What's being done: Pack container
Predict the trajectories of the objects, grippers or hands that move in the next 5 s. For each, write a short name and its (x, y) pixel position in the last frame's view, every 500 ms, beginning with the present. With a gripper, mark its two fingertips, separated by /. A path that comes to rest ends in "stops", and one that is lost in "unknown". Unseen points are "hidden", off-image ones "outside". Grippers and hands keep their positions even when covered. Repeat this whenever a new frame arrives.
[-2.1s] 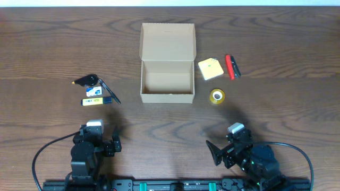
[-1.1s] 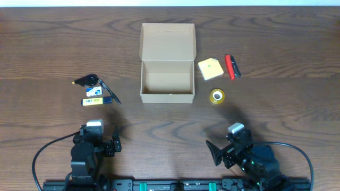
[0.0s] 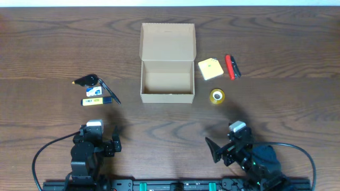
robot's right gripper: (207, 139)/(228, 126) (207, 129)/(223, 127) (208, 128)/(224, 122) (200, 107)/(224, 101) (213, 70)/(239, 64) (207, 71)/(229, 63) (204, 70)/(226, 61) (201, 71)/(222, 63) (200, 73)/(221, 65) (202, 72)/(219, 65) (202, 70)/(219, 65)

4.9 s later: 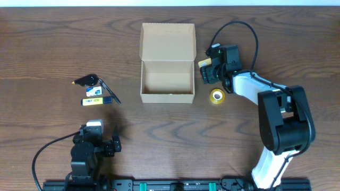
open cardboard box: (168, 63) (168, 63) (168, 63) (168, 63) (168, 63) (168, 63) (168, 64) (169, 66) (169, 69) (169, 72) (167, 74)
yellow notepad: (210, 68) (214, 53) (191, 59) (171, 65) (165, 71) (159, 76) (158, 79) (160, 80) hidden hidden hidden
robot's right gripper: (202, 71)/(219, 65) (205, 55)/(224, 51) (194, 54)/(214, 48) (160, 72)/(179, 68) (148, 82)/(167, 79) (149, 80)/(168, 78) (149, 80)/(169, 78) (151, 80)/(170, 80) (152, 84)/(170, 85) (156, 90)/(175, 90) (163, 91)/(182, 91)

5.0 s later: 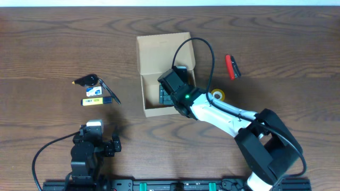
robot's right gripper: (163, 91)/(182, 91) (161, 89)/(180, 87) (148, 94)/(167, 91) (148, 97)/(167, 93) (147, 97)/(166, 94) (146, 98)/(167, 94) (147, 99)/(168, 95) (153, 79)/(176, 74) (199, 55)/(229, 50) (226, 57)/(254, 51) (224, 66)/(246, 59)

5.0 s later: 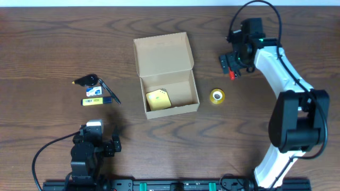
red and black stapler: (233, 67) (233, 67) (233, 67) (233, 67) (233, 66) (233, 66) (229, 61) (202, 53) (175, 71) (166, 89) (162, 88)
robot's right gripper: (224, 66)/(246, 59) (225, 68)/(246, 60) (224, 70)/(242, 63) (223, 67)/(240, 61) (223, 68)/(239, 61) (228, 64)/(233, 63) (226, 65)/(230, 63) (191, 44)/(194, 39) (167, 76)/(168, 70) (162, 90)/(162, 85) (155, 89)/(154, 84)

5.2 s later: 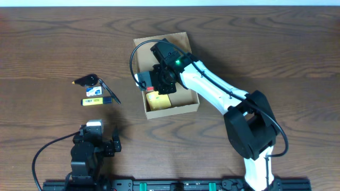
robot's right gripper: (155, 89)/(154, 84) (154, 88)/(153, 83) (154, 85)/(153, 80) (154, 85)/(153, 78) (154, 87)/(152, 76) (154, 87)/(152, 76) (154, 85)/(156, 76) (169, 81)/(173, 70) (215, 76)/(228, 66) (211, 103)/(228, 90) (210, 98)/(230, 84)

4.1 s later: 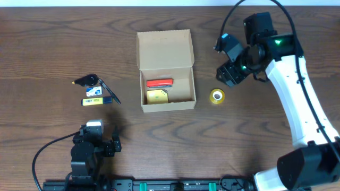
robot's right gripper: (217, 78)/(232, 67) (210, 104)/(227, 91) (210, 98)/(229, 84) (210, 99)/(228, 86) (207, 101)/(224, 89) (210, 100)/(223, 92) (211, 99)/(222, 93) (210, 84)/(222, 79) (189, 60)/(201, 53) (176, 75)/(188, 69) (177, 83)/(190, 78)

